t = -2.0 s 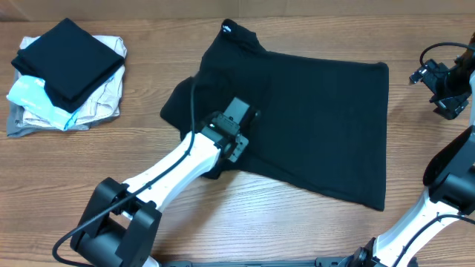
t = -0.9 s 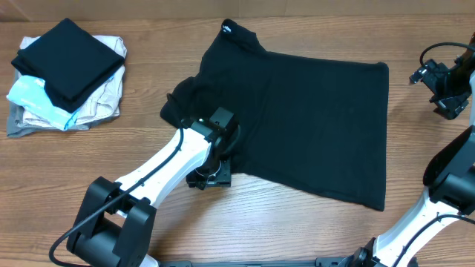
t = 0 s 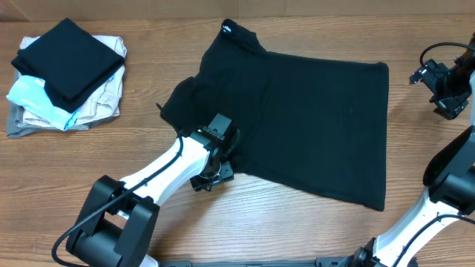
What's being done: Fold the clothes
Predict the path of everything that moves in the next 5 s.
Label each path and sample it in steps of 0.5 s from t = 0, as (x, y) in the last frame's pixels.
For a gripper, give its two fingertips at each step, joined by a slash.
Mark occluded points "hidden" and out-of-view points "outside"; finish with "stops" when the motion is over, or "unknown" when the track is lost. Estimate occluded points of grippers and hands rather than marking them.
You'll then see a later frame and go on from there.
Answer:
robot's left gripper: (205, 183)/(223, 177) (206, 178)/(220, 173) (211, 176)/(215, 174) (206, 178)/(207, 178) (194, 203)/(197, 202) (190, 229)/(195, 228) (189, 220)/(207, 218) (215, 174)/(216, 174) (203, 140)/(203, 140) (190, 134)/(193, 134) (184, 131)/(195, 129)
robot's right gripper: (409, 84)/(435, 110) (409, 84)/(435, 110) (409, 84)/(435, 110) (409, 84)/(435, 110) (409, 84)/(435, 110) (409, 84)/(435, 110) (409, 84)/(435, 110) (409, 84)/(435, 110) (394, 90)/(406, 107) (393, 126)/(398, 133) (368, 171)/(380, 190)

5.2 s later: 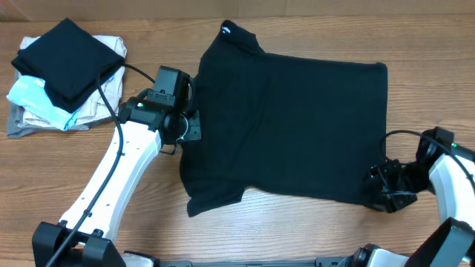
black T-shirt: (283, 125) (283, 125) (283, 125) (283, 125) (283, 125) (282, 126) (282, 129) (283, 134) (283, 126) (283, 116) (283, 112)
robot's left gripper: (183, 132)/(196, 130) (181, 135)/(198, 132) (181, 138)/(199, 135) (172, 171)/(193, 167) (185, 212)/(199, 212) (186, 211)/(202, 210) (188, 209)/(189, 209) (183, 214)/(183, 214) (188, 186)/(188, 186) (194, 143)/(195, 143) (200, 121)/(200, 121)
robot's right gripper: (362, 182)/(374, 204) (365, 187)/(375, 209) (363, 193)/(369, 208) (366, 199)/(366, 199) (366, 199)/(366, 199) (365, 198)/(366, 200) (366, 200)/(366, 200) (367, 216)/(367, 216) (384, 189)/(384, 189) (387, 170)/(387, 170) (381, 142)/(381, 142)

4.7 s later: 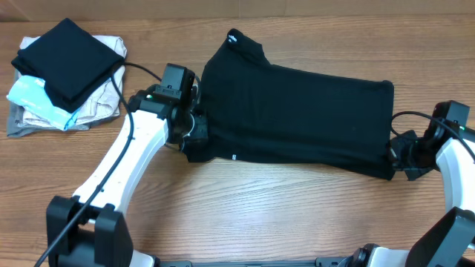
black T-shirt: (284, 113) (283, 112) (282, 110) (280, 110) (280, 110) (280, 110) (282, 112) (277, 122) stops
robot's left gripper: (199, 131)/(199, 131) (197, 119)/(197, 119) (196, 107)/(196, 107) (184, 89)/(207, 88) (193, 122)/(194, 122) (202, 135)/(203, 135) (204, 136)/(205, 136) (186, 151)/(186, 151) (182, 118)/(182, 118) (198, 118)/(198, 118) (171, 120)/(172, 120)
robot's right gripper: (386, 157)/(387, 157) (378, 140)/(378, 140) (372, 137)/(374, 141) (362, 103)/(380, 124) (373, 136)/(374, 137) (366, 153)/(366, 154) (369, 165)/(369, 165) (380, 173)/(381, 173) (389, 143)/(389, 143) (328, 122)/(328, 122) (267, 133)/(268, 133)

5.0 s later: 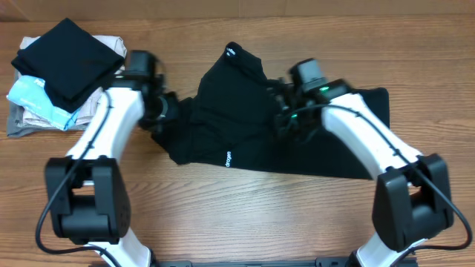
robot's left gripper: (171, 120)/(172, 120) (160, 122)/(162, 121) (160, 123)/(163, 121) stops
robot's right gripper: (267, 133)/(268, 133) (243, 153)/(243, 153) (238, 144)/(238, 144) (238, 145)/(238, 145) (233, 147)/(243, 142) (232, 145)/(242, 149) (230, 142)/(239, 148) (232, 141)/(240, 146) (236, 139)/(237, 139) (235, 121)/(235, 121) (241, 99)/(255, 108)

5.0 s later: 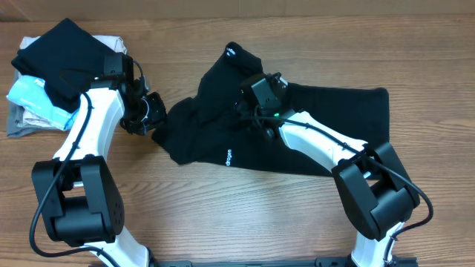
robot's left gripper: (159, 124)/(166, 121) (158, 121)/(166, 117) (154, 117)/(162, 112) stops
robot's right gripper: (241, 99)/(255, 108) (237, 117)/(238, 117) (220, 136)/(220, 136) (220, 135)/(220, 135) (220, 119)/(220, 119) (220, 106)/(221, 106) (224, 92)/(225, 92) (228, 129)/(228, 129) (232, 135)/(232, 135) (239, 118)/(240, 118) (240, 116)/(240, 116)

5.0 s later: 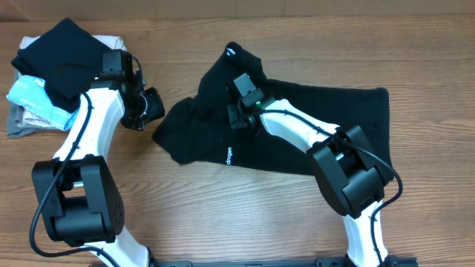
robot's right gripper: (240, 116)/(240, 116) (230, 109)/(241, 107) (221, 122)/(221, 122) (216, 110)/(216, 110) (214, 99)/(216, 99) (219, 109)/(220, 109) (216, 113)/(217, 113) (217, 115)/(217, 115) (214, 119)/(214, 119) (214, 109)/(215, 109) (212, 109)/(218, 108)

